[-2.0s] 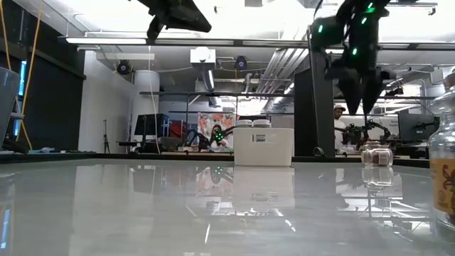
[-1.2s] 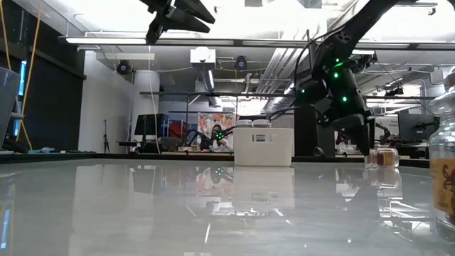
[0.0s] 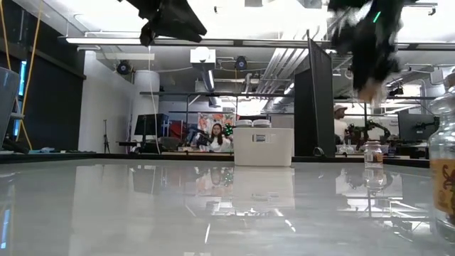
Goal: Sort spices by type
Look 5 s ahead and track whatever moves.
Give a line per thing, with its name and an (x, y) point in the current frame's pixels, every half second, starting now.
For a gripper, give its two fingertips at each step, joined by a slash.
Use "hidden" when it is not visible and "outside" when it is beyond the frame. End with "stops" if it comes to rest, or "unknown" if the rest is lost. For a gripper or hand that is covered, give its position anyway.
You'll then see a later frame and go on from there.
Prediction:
robot's left gripper: (202, 40)/(206, 34) (204, 49)/(208, 45) (204, 54)/(207, 50) stops
robot's right gripper: (359, 93)/(366, 99) outside outside outside outside outside outside outside outside outside outside

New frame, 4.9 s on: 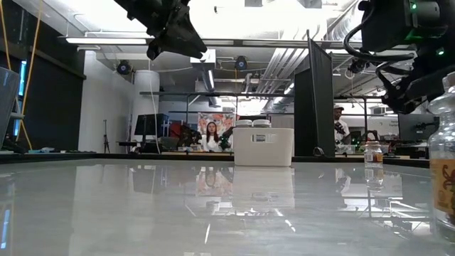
robot's right gripper: outside outside outside outside outside outside outside (344, 108)/(361, 105) (358, 131)/(378, 130) (364, 145)/(385, 142) (365, 153)/(385, 151)

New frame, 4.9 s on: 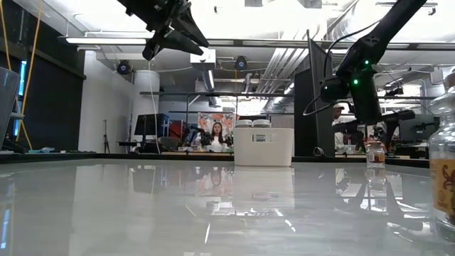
glass spice jar with barcode label: (375, 154) (374, 153) (346, 123) hidden hidden hidden hidden hidden hidden hidden hidden
robot's left gripper: (204, 53)/(208, 47) (203, 53)/(208, 47) (203, 54)/(207, 47) (194, 63)/(198, 57) stops
robot's right gripper: (365, 153)/(385, 150) (366, 154)/(381, 152) (340, 120)/(351, 123) outside outside outside outside outside outside outside outside

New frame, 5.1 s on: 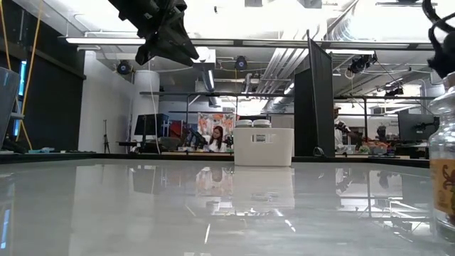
corked glass jar with orange label: (446, 158) (446, 158) (446, 158) (446, 158) (446, 158) (446, 158) (446, 158) (446, 158) (436, 94) (444, 18) hidden
robot's left gripper: (193, 64)/(197, 59) (193, 65)/(197, 60) (188, 70)/(192, 65) (179, 77)/(183, 73) (164, 86)/(168, 83) (166, 85)/(168, 81) (166, 85)/(168, 81) (166, 85)/(168, 81) (166, 85)/(168, 81) (176, 81)/(179, 77) (189, 72)/(192, 68)
robot's right gripper: outside outside outside outside outside outside/(393, 43) outside/(405, 94) outside/(401, 185) outside/(427, 128) outside/(436, 44) outside

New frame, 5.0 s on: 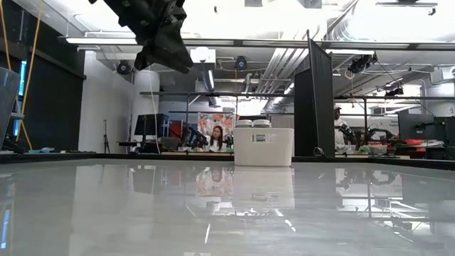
robot's left gripper: (189, 72)/(192, 68) (192, 70)/(195, 65) (191, 70)/(195, 65) (191, 71)/(194, 66) (190, 69)/(194, 64) outside outside (136, 36)/(136, 36) (136, 42)/(136, 42) stops
robot's right gripper: outside outside outside outside outside outside (300, 55)/(300, 55) (323, 34)/(323, 34) (338, 41)/(338, 41) (356, 47)/(356, 47) (346, 54)/(346, 54)

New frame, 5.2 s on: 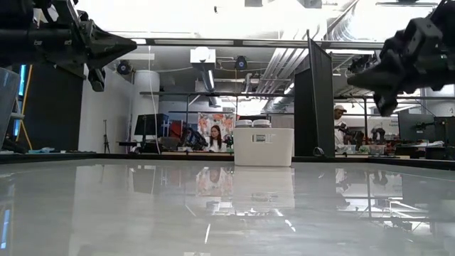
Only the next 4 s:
robot's left gripper: (136, 44)/(136, 44) (133, 44)/(133, 44) (118, 33)/(118, 33) (119, 45)/(119, 45) (115, 60)/(115, 60) stops
robot's right gripper: (347, 83)/(347, 83) (355, 76)/(355, 76) (356, 66)/(356, 66) (356, 71)/(356, 71) stops

